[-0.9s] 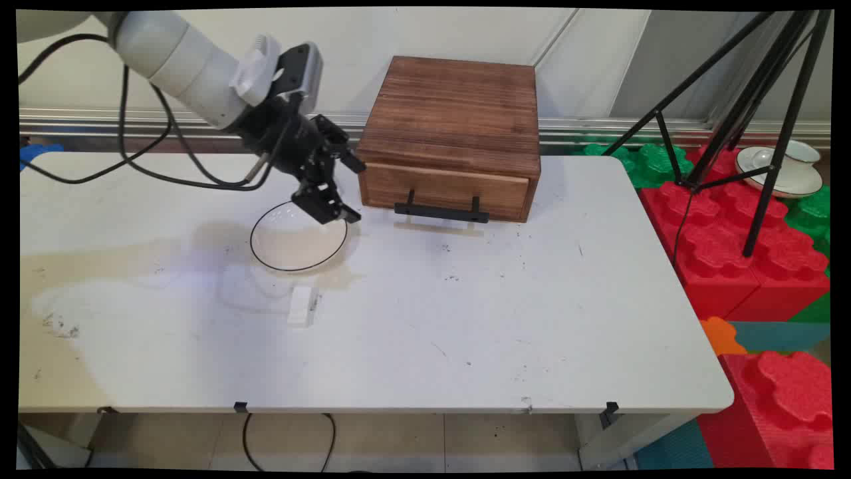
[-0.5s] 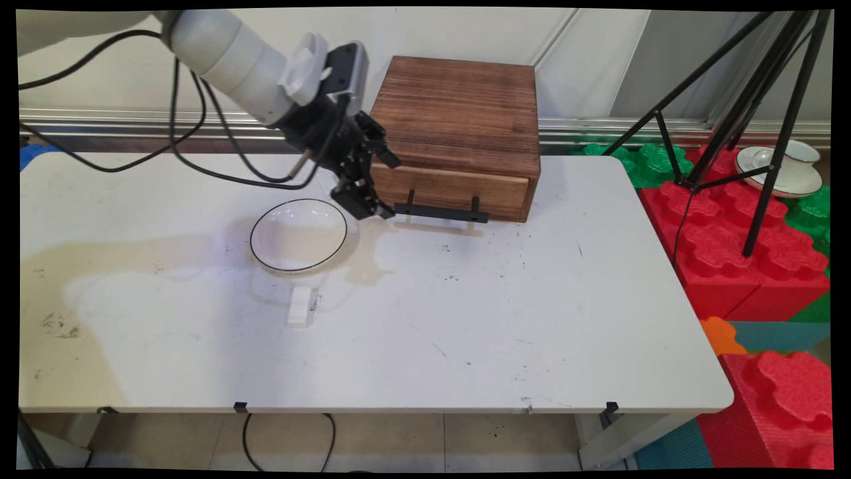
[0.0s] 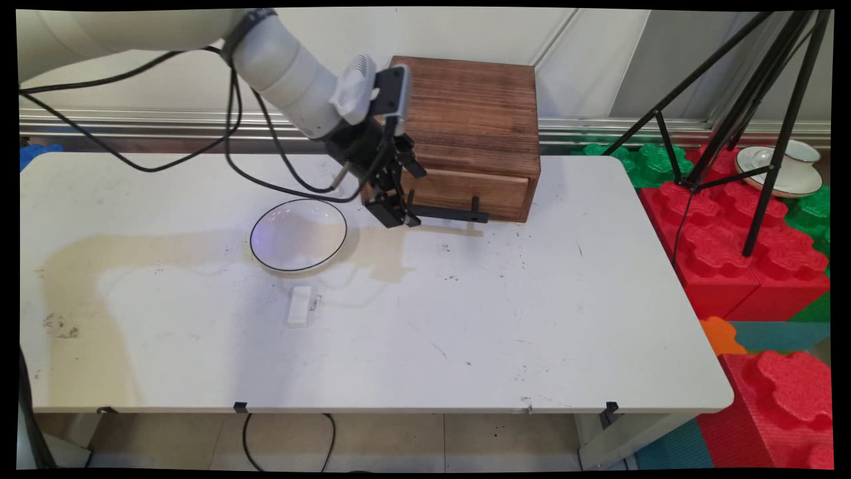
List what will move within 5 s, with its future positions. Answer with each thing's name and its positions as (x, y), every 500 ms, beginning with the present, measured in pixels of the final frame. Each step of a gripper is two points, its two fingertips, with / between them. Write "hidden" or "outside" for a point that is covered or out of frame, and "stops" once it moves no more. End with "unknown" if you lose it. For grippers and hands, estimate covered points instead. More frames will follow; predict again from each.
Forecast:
wooden drawer with black handle: (448, 154) (448, 154) (448, 154) (448, 154) (448, 154) (448, 155) (448, 157) (448, 160) (447, 168) (445, 176) (445, 185)
black robot gripper: (424, 174)/(419, 222) (435, 182)/(430, 228) (439, 188)/(434, 233) (441, 194)/(436, 237) (442, 202)/(437, 244) (444, 208)/(440, 249) (446, 215)/(442, 257) (447, 222)/(444, 264) (447, 233)/(444, 278) (447, 244)/(444, 292) (446, 256)/(443, 305)

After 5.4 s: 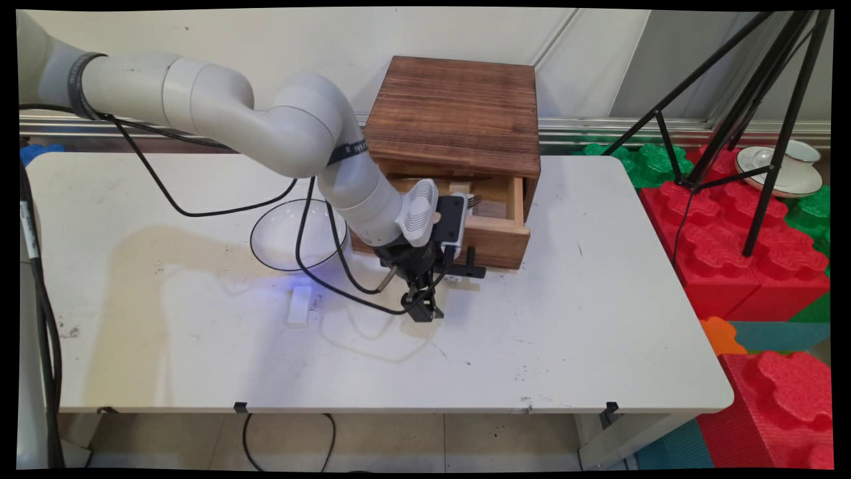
wooden drawer with black handle: (444, 192) (443, 202) (441, 212) (441, 220) (440, 229) (439, 236) (437, 243) (437, 247) (436, 252) stops
silver table knife: (439, 178) (437, 187) (436, 196) (435, 203) (433, 212) (432, 219) (431, 226) (430, 230) (429, 235) stops
silver fork: (428, 205) (427, 215) (425, 226) (424, 236) (423, 246) (422, 254) (420, 262) (419, 267) (418, 272) stops
white cutlery rest: (463, 176) (461, 183) (461, 192) (461, 199) (460, 208) (459, 214) (457, 220) (457, 223) (456, 228) stops
white cutlery rest: hidden (459, 219) (459, 230) (457, 239) (456, 249) (456, 258) (455, 265) (455, 270) (453, 275) stops
black robot gripper: (445, 265)/(441, 315) (445, 278)/(441, 331) (444, 293)/(440, 349) (444, 306)/(440, 364) (444, 319)/(440, 379) (444, 331)/(441, 393) (443, 341)/(440, 404) (442, 347)/(439, 412) (440, 355)/(437, 421) stops

